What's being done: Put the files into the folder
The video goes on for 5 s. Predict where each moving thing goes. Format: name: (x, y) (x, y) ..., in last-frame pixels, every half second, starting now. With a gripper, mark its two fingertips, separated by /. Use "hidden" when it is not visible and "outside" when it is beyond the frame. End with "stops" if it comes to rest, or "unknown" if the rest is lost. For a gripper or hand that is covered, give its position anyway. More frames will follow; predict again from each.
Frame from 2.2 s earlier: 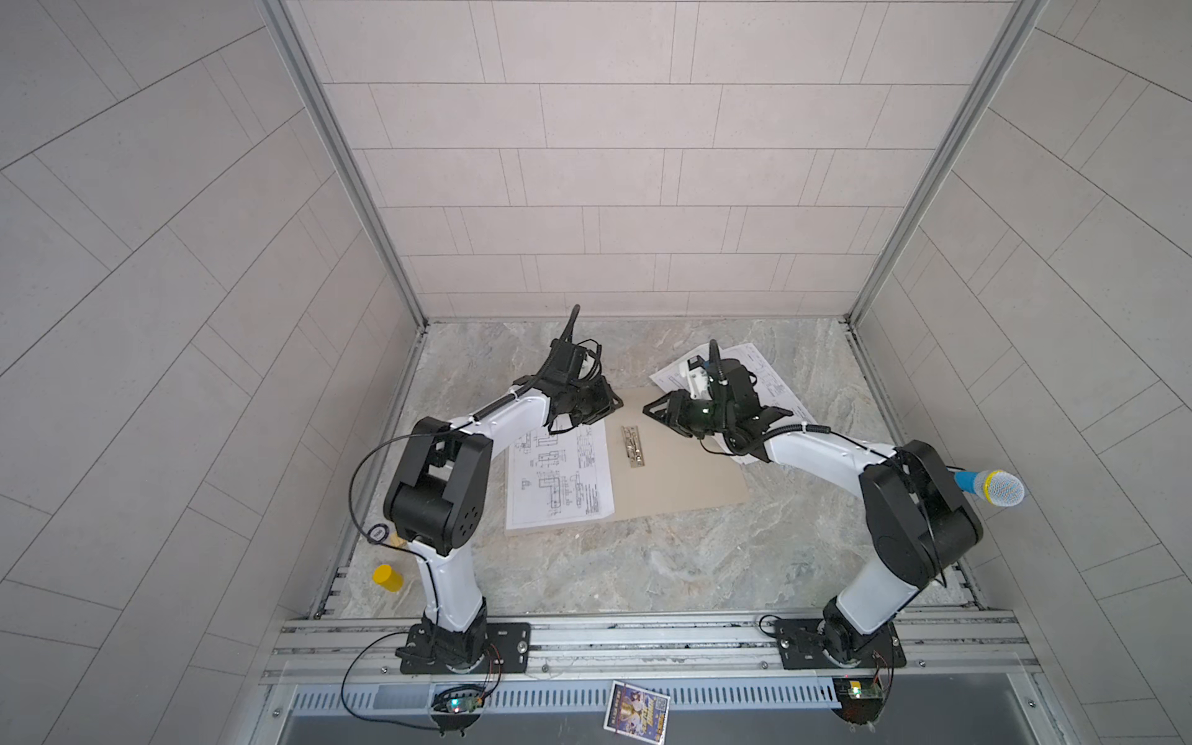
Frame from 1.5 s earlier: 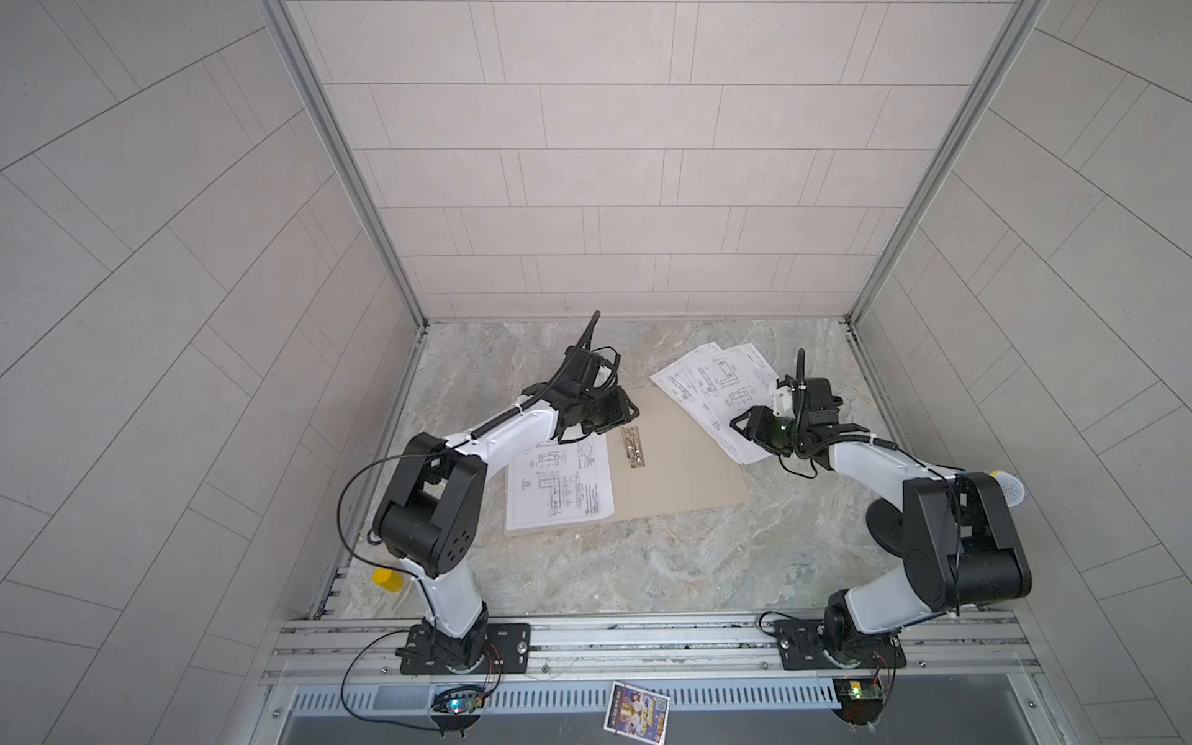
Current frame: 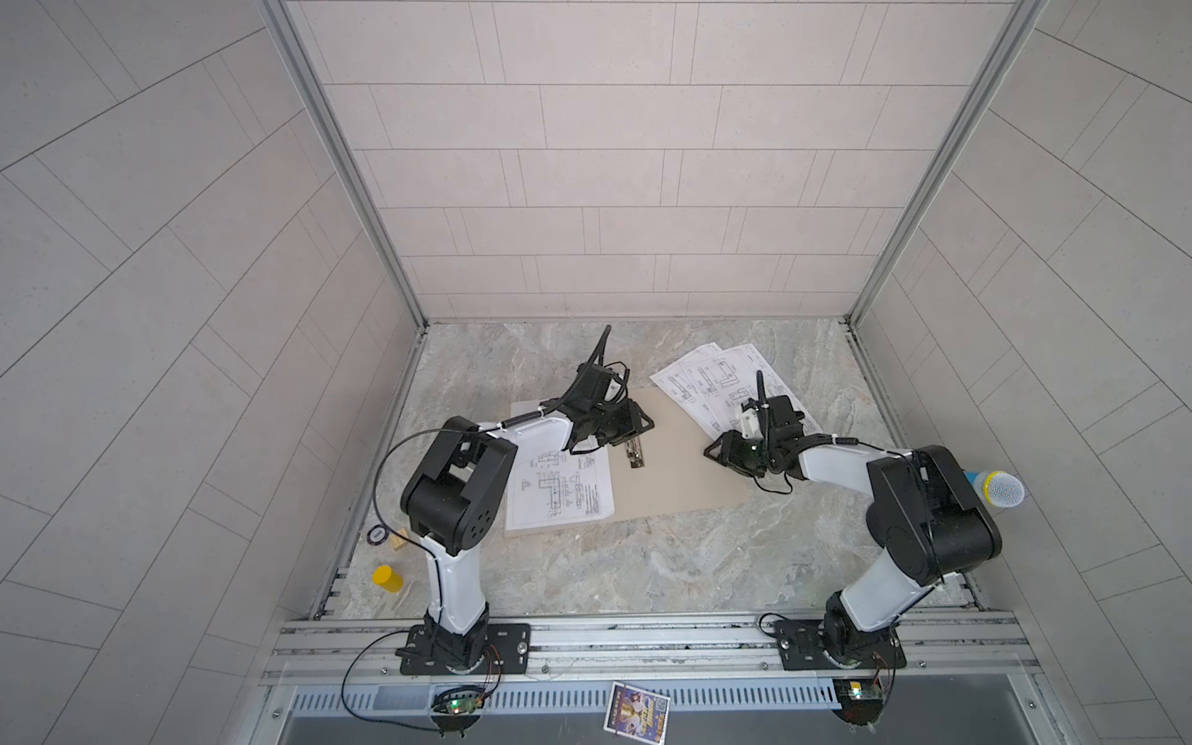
white sheet with technical drawing: (724, 404) (724, 404) (724, 404) (725, 404) (730, 404) (733, 404) (735, 403) (737, 401) (739, 400) (727, 399) (695, 407)
left gripper: (648, 430)/(656, 423) (644, 426)/(651, 420) (667, 425)/(673, 418) (696, 425)/(702, 417) (719, 423)/(723, 417) (721, 420)/(725, 413) (723, 419)/(727, 412) (725, 416)/(731, 409) (725, 414)/(730, 407) (707, 413)/(712, 407) (666, 422)/(670, 417)
right gripper: (704, 454)/(706, 449) (706, 454)/(707, 449) (727, 439)/(728, 433) (753, 421)/(755, 415) (790, 415)/(788, 406) (792, 414)/(785, 404) stops

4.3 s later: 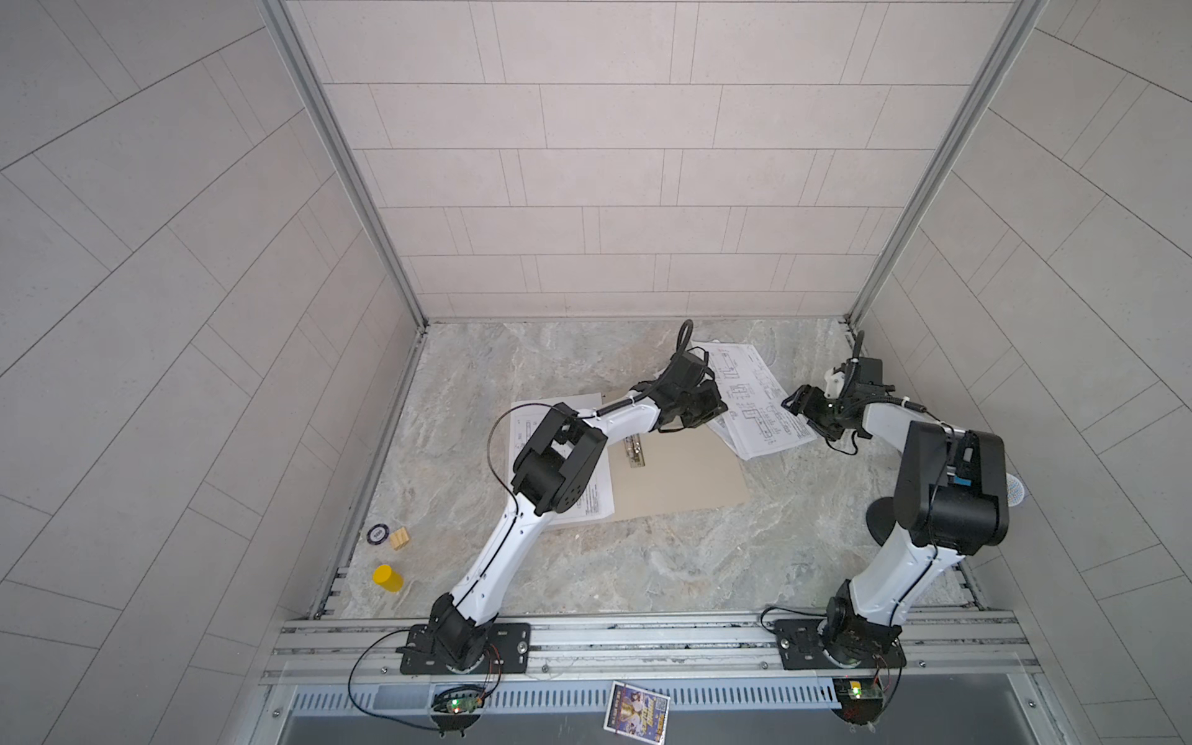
white sheet with technical drawing: (739, 399) (713, 400) (681, 413) (677, 421) (674, 421) (674, 421) (674, 421) (674, 421) (674, 421) (674, 421) (685, 422)
white sheet with technical drawing: (752, 399) (730, 397) (728, 399) (726, 398) (722, 397) (719, 397) (717, 397) (717, 397) (725, 400) (762, 419) (789, 432)
left gripper: (723, 413)/(728, 406) (689, 413)/(693, 408) (649, 429)/(653, 424) (646, 434)/(649, 429) (643, 436)/(644, 430) (643, 436)/(644, 430) (643, 436)/(644, 430) (643, 436)/(644, 430) (643, 436)/(644, 430) (643, 436)/(644, 430) (651, 436)/(655, 430)
right gripper: (793, 413)/(780, 402) (793, 412)/(780, 399) (791, 406)/(778, 396) (790, 415)/(774, 403) (789, 423)/(769, 404) (787, 423)/(767, 404) (757, 404)/(740, 391) (731, 392)/(723, 381) (731, 405)/(729, 391) (764, 431)/(761, 416) (786, 445)/(782, 430)

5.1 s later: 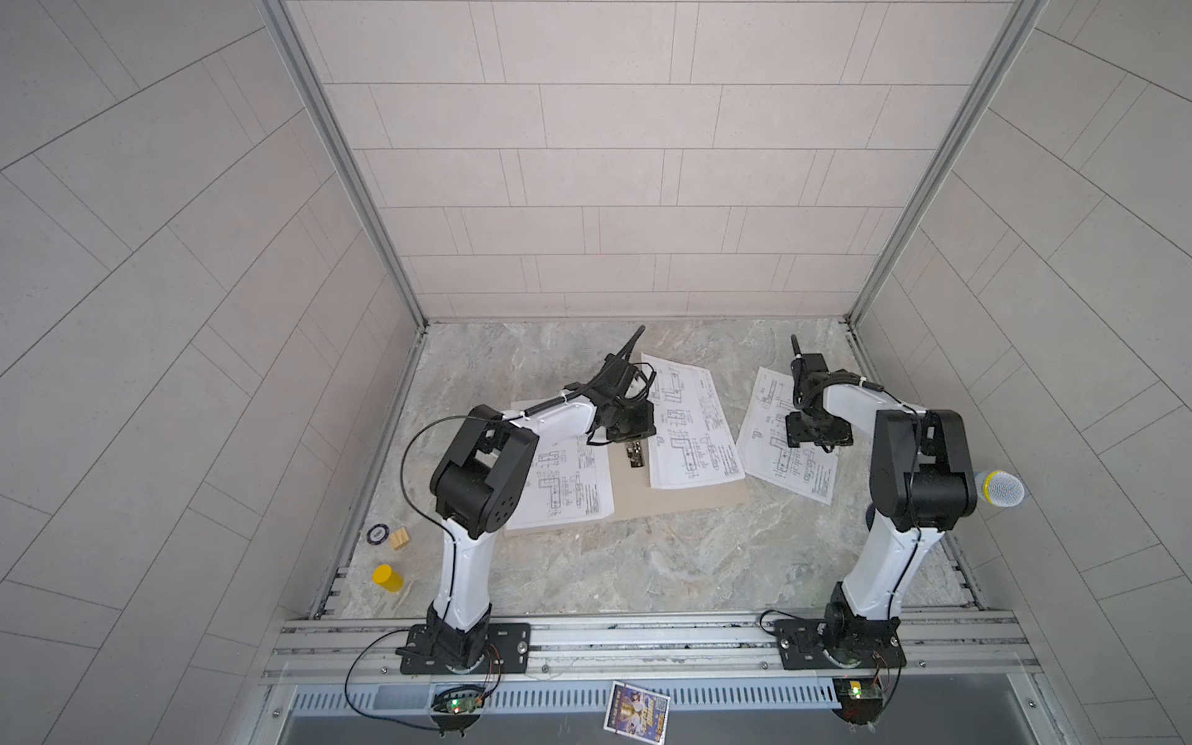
left gripper: (654, 436)/(658, 430) (656, 438)/(659, 432) (657, 422)/(660, 414) (648, 437)/(651, 427) (643, 461)/(649, 450) (646, 444)/(657, 434) (641, 425)/(652, 415) stops
right gripper: (790, 447)/(786, 432) (760, 432)/(758, 413) (728, 419)/(724, 409) (715, 417)/(712, 408) (713, 417)/(710, 408) (714, 418)/(710, 409) (713, 419)/(708, 412) (706, 419)/(700, 412) (700, 419)/(692, 412) (699, 420)/(689, 414) (712, 425)/(700, 419)

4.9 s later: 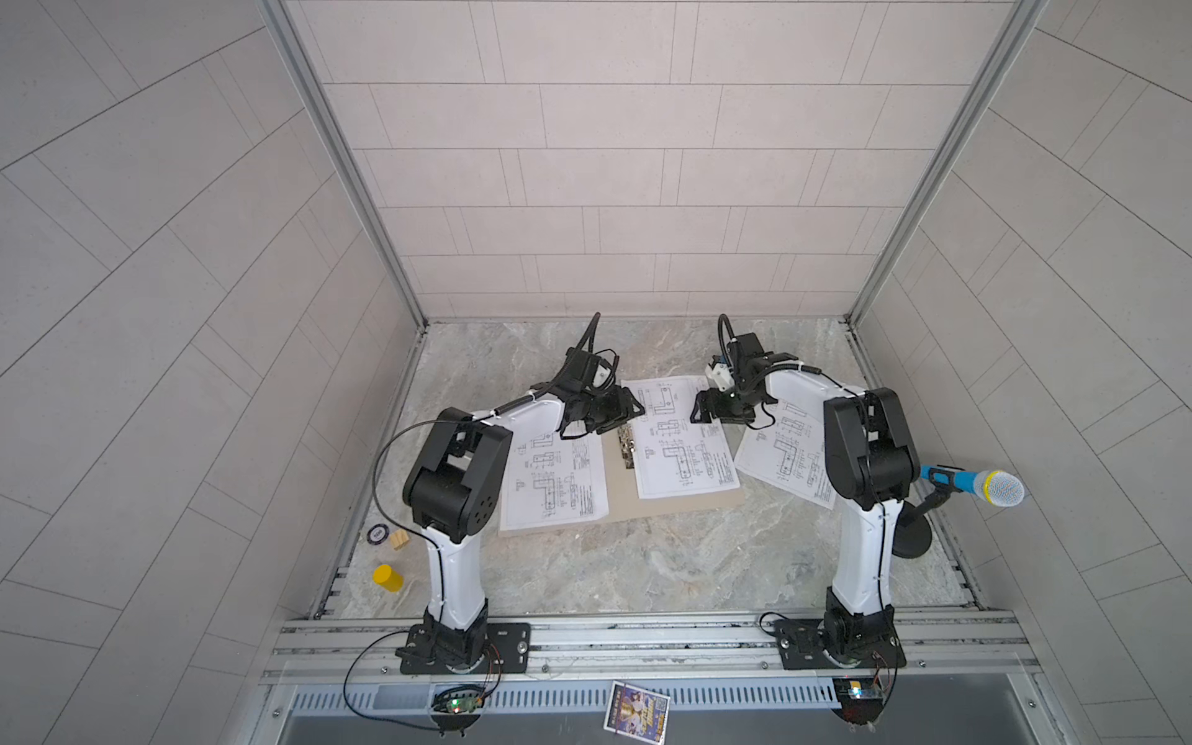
white sheet with technical drawing: (793, 436) (793, 436) (794, 436) (795, 436) (796, 436) (803, 438) (801, 438) (801, 436) (790, 420) (749, 408) (695, 404)
left gripper: (633, 421)/(646, 410) (677, 409)/(688, 396) (748, 436)/(753, 425) (760, 434)/(767, 423) (757, 439)/(764, 430) (762, 438)/(767, 431) (757, 441)/(763, 435) (755, 444)/(759, 438) (753, 427)/(757, 422) (722, 418)/(725, 413) (672, 423)/(674, 417)
right gripper: (704, 425)/(691, 419) (767, 425)/(757, 416) (817, 456)/(803, 449) (827, 456)/(814, 447) (825, 452)/(812, 443) (825, 451)/(810, 441) (825, 451)/(812, 440) (825, 451)/(811, 440) (822, 447)/(807, 435) (803, 440)/(788, 429) (775, 432)/(760, 423)

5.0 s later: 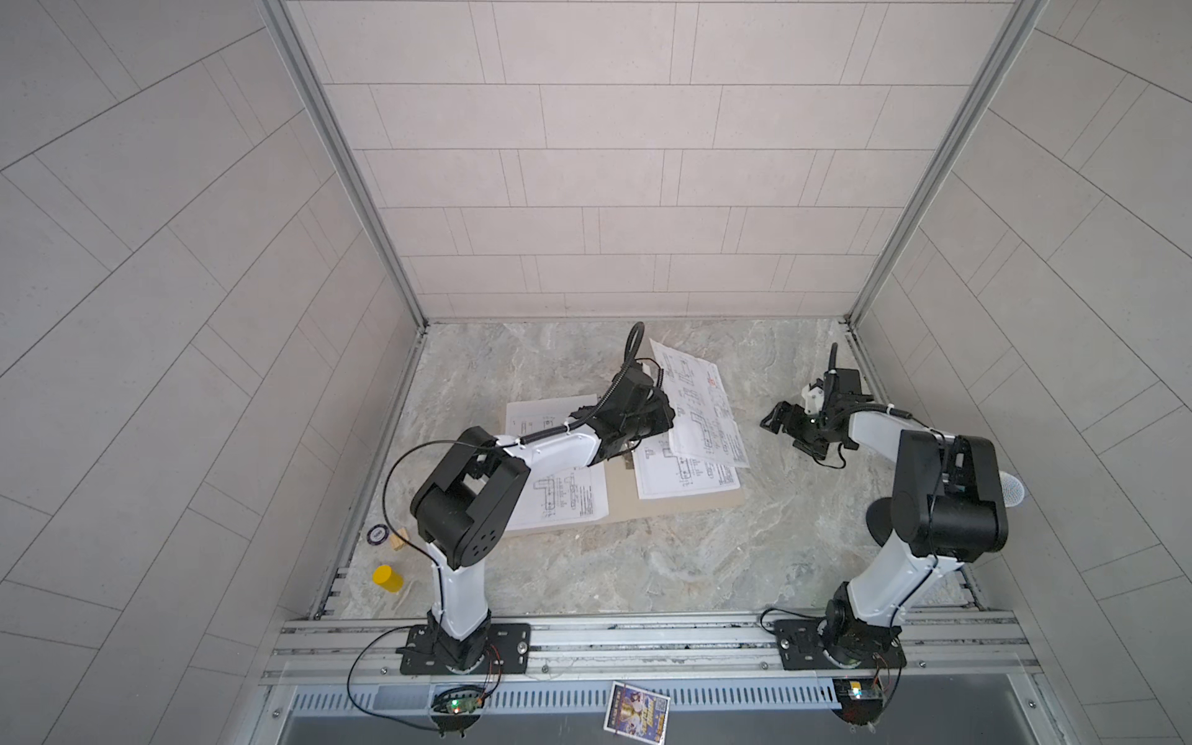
white sheet with technical drawing: (695, 404) (685, 415) (682, 423) (682, 432) (680, 434) stops
left gripper: (672, 423)/(674, 417) (654, 439)/(657, 433) (650, 444)/(654, 438) (650, 450)/(655, 439) (621, 433)/(627, 418) (607, 426)/(612, 412) (612, 420)/(617, 410) (620, 409)/(627, 401) (629, 403)/(637, 397) stops
right gripper: (775, 432)/(760, 423) (749, 425)/(732, 416) (732, 420)/(715, 412) (721, 413)/(704, 407) (715, 412)/(698, 405) (708, 413)/(690, 406) stops

